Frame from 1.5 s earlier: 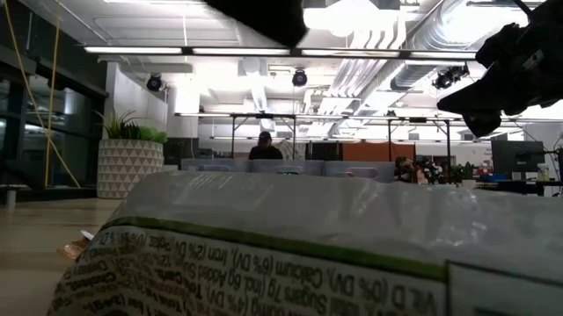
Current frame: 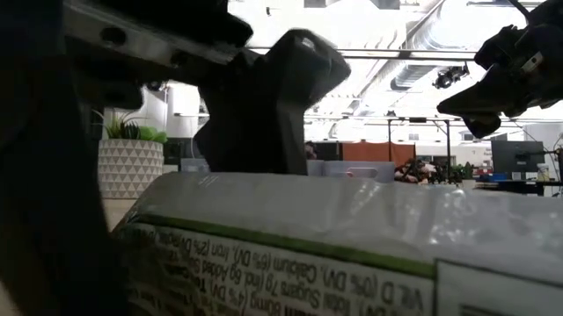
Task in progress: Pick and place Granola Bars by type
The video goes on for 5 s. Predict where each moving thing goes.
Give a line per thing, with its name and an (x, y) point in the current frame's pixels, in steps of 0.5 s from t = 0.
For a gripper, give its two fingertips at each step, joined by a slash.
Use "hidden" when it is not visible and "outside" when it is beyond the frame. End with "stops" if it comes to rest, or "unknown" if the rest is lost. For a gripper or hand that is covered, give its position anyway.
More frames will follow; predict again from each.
white and green granola bar: (324, 253) (345, 169) (366, 86) (383, 19) hidden hidden hidden (345, 90) (336, 122) (339, 140) (344, 179)
robot's left gripper: (298, 287)/outside (278, 299)/outside (253, 311)/outside outside outside outside outside (355, 81)/(358, 78) (339, 136)/(342, 134) (342, 150)/(347, 148) (343, 153)/(354, 148)

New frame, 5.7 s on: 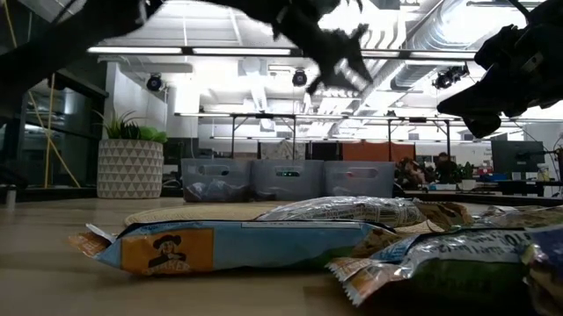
robot's left gripper: (364, 90)/(373, 80) (357, 7)/outside outside outside (260, 8)/outside (206, 40)/(204, 3) (212, 45)/(210, 5) (252, 97)/(260, 62) (221, 151)/(218, 124) (232, 185)/(232, 173) (237, 195)/(237, 188)

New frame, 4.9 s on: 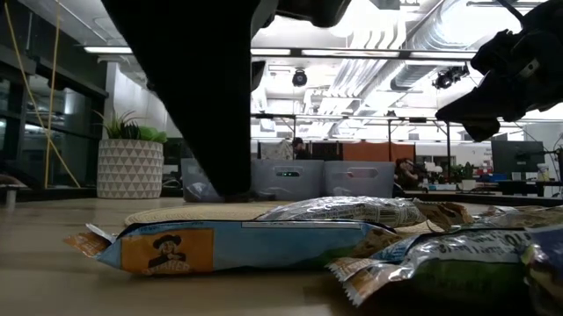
robot's left gripper: (236, 196)/(236, 188) (238, 197)/(236, 185) (223, 264)/(219, 291) (223, 268)/(221, 288) (205, 280)/(203, 290) (234, 102)/(233, 82) outside outside outside outside (284, 60)/(290, 56)

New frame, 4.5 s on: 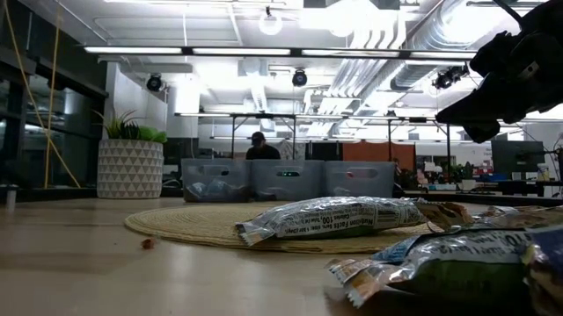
blue Quaker granola bar: hidden hidden hidden (289, 161) (290, 174) (292, 188) stops
robot's left gripper: outside (284, 60)/(290, 56) (288, 140)/(295, 137) (289, 164)/(296, 162) (291, 164)/(298, 161) (289, 165)/(307, 158) (307, 119)/(321, 107) (286, 46)/(298, 29) (266, 22)/(279, 5) (282, 30)/(294, 13) (324, 90)/(349, 72)

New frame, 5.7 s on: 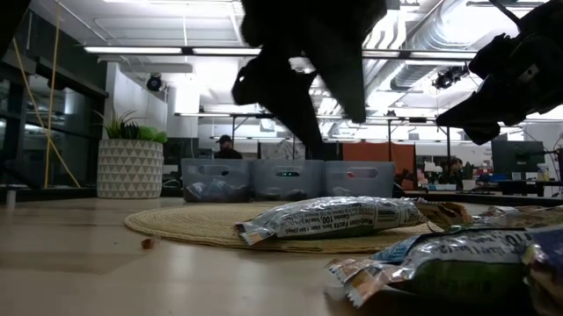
silver granola bar with nutrition label: (339, 219) (339, 219) (340, 219) (344, 219) (349, 209) (342, 144) (330, 5) hidden hidden hidden hidden
robot's left gripper: (323, 149)/(361, 120) (315, 193)/(351, 183) (314, 208)/(348, 202) (326, 237)/(361, 238) (331, 242)/(344, 243) (339, 163)/(347, 159) outside outside outside outside (295, 78)/(299, 75)

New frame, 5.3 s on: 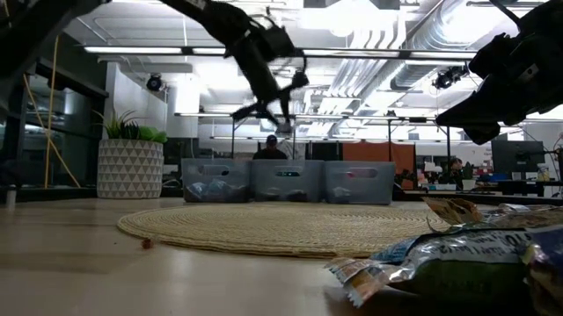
silver granola bar with nutrition label: (281, 128) (277, 149) (281, 165) (286, 178) stops
robot's left gripper: (288, 132)/(292, 129) (281, 155)/(286, 154) (282, 155)/(287, 153) (290, 151)/(307, 143) (303, 81)/(315, 69) (295, 20)/(304, 4) outside outside outside outside outside

